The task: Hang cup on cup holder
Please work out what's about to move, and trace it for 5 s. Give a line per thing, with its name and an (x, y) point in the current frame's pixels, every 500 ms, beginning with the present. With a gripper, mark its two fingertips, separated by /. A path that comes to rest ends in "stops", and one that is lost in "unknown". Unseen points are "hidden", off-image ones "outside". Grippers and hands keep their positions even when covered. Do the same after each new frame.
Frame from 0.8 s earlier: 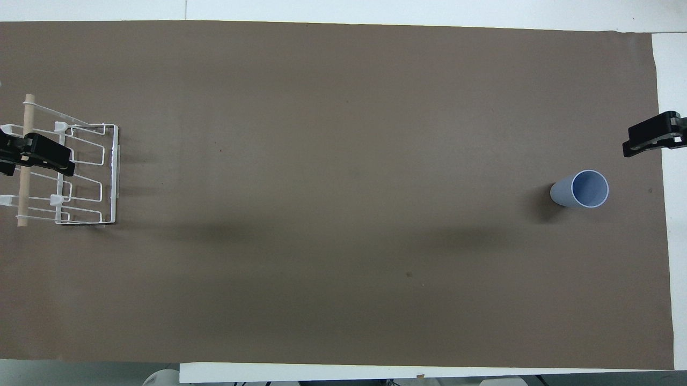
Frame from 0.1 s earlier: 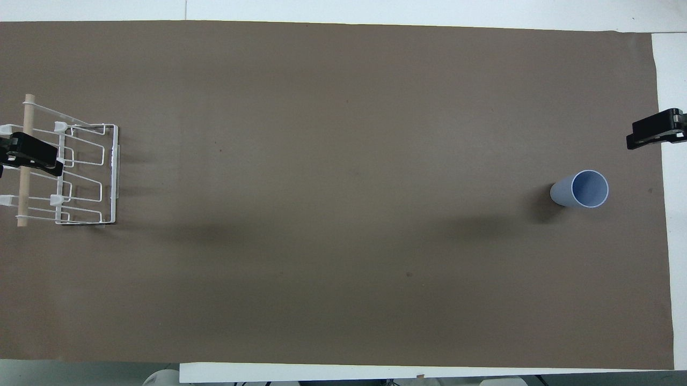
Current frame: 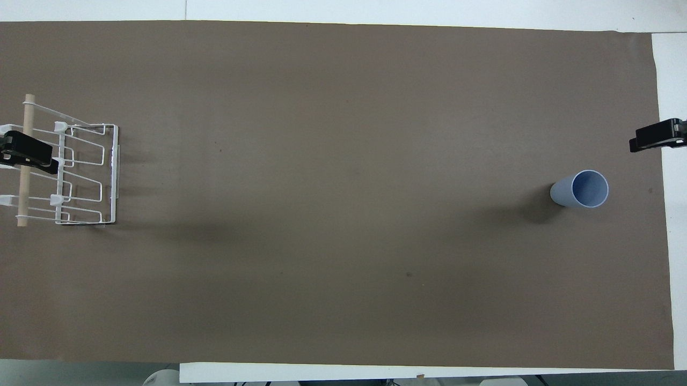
blue cup: (580, 190) (580, 190) (580, 190) (580, 190) (576, 183) (497, 158) (345, 134) (277, 140) (252, 156) (250, 159) (225, 159)
left gripper: (58, 164)/(56, 174) (58, 161)/(56, 170) (57, 156)/(56, 167) (57, 154)/(56, 165) (62, 154)/(23, 172) (108, 150)/(57, 185) (160, 127)/(138, 187) (209, 114)/(195, 181) (243, 111)/(229, 177) (252, 125)/(240, 183) (227, 132)/(215, 183)
right gripper: (630, 142)/(631, 151) (585, 167)/(587, 174) (582, 182)/(585, 188) (581, 188)/(585, 194) (579, 180)/(583, 186) (517, 151)/(519, 163) (367, 133)/(369, 146) (297, 145)/(298, 156) (267, 161)/(268, 171) (259, 165)/(261, 174) (266, 150)/(275, 166)

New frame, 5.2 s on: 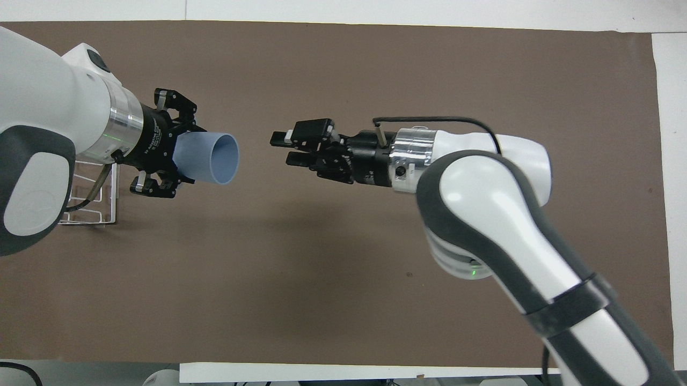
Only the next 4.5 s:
blue cup: (206, 158) hidden hidden (24, 96) (31, 106) (45, 115) (74, 127) (83, 130) stops
left gripper: (206, 132)/(193, 181) (123, 128)/(113, 171) (68, 104)/(60, 143) (36, 80)/(26, 119) (46, 88)/(33, 127) (59, 97)/(43, 134) (77, 106)/(59, 146) (71, 120)/(41, 161) (68, 141)/(4, 163) (70, 157)/(5, 162)
right gripper: (272, 138)/(287, 159) (434, 126)/(452, 142) (547, 150)/(558, 157) (606, 163)/(608, 173) (587, 161)/(589, 170) stops

